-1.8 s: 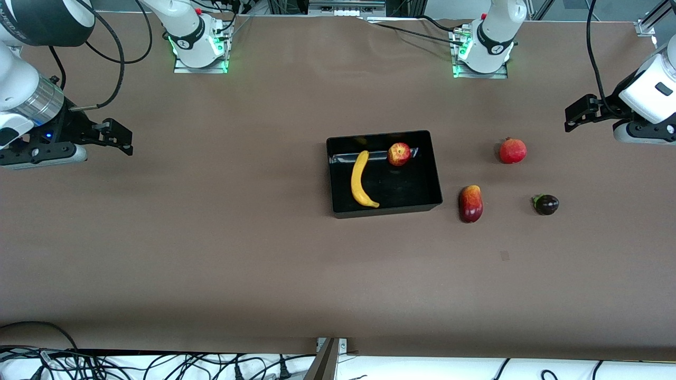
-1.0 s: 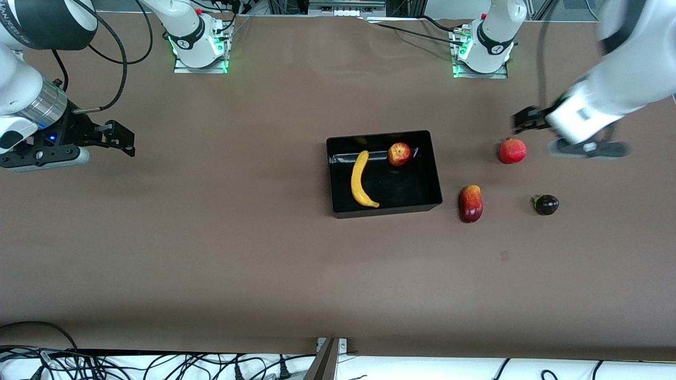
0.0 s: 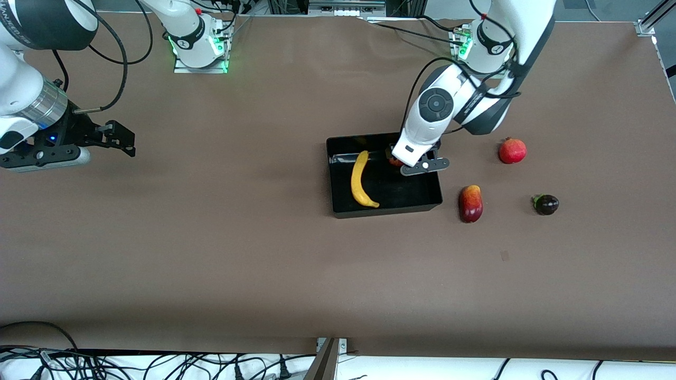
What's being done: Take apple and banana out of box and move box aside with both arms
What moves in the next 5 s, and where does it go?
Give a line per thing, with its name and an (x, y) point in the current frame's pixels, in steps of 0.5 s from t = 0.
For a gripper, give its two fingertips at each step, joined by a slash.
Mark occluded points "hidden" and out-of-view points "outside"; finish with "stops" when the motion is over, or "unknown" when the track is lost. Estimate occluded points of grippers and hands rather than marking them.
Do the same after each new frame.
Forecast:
red-yellow apple: (399, 154) hidden hidden hidden hidden hidden hidden hidden hidden (459, 151) (459, 151)
robot's left gripper: (395, 157)/(423, 152) (389, 158)/(412, 155) (401, 157)/(420, 154) (454, 151)/(476, 154) (449, 150)/(467, 154) (448, 151)/(474, 157) (438, 159)/(469, 163) (372, 172)/(401, 170) (358, 176)/(384, 172) (357, 177)/(384, 173) (349, 171)/(376, 169)

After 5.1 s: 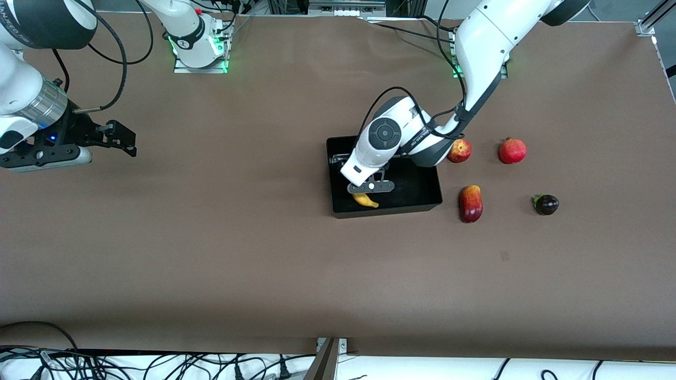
yellow banana: (362, 179) (366, 178) (381, 178) (433, 187) (486, 195) (513, 205) (510, 210) stops
robot's left gripper: (346, 171)/(373, 170) (344, 171)/(369, 170) (353, 175)/(362, 176) (397, 179)/(408, 180) (471, 182)/(482, 186) (512, 193)/(522, 197) (501, 197)/(517, 204) (522, 186)/(553, 197) (538, 153)/(579, 159) (552, 148)/(594, 153) (550, 143)/(592, 145)

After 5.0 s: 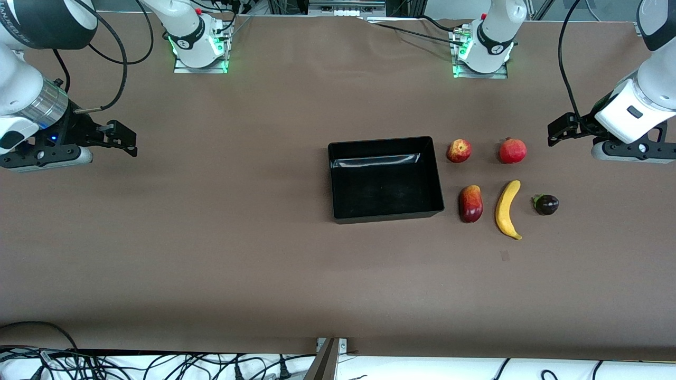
black plastic box: (386, 179) (386, 179) (386, 179) (386, 179) (386, 179) (383, 180) (376, 184) (292, 183) (225, 183) (206, 187) (203, 190)
robot's left gripper: (550, 143)/(592, 145) (552, 142)/(593, 144) (552, 140)/(594, 142) (552, 137)/(593, 139) (542, 135)/(583, 138) (536, 148)/(576, 151) stops
robot's right gripper: (93, 159)/(134, 154) (93, 159)/(134, 154) (175, 164)/(210, 153) (300, 169)/(330, 162) (317, 176)/(343, 169) (326, 177)/(332, 175) (318, 185)/(319, 184) (227, 188)/(228, 188) (158, 186)/(160, 186) (153, 188)/(154, 188) (151, 192)/(155, 191)

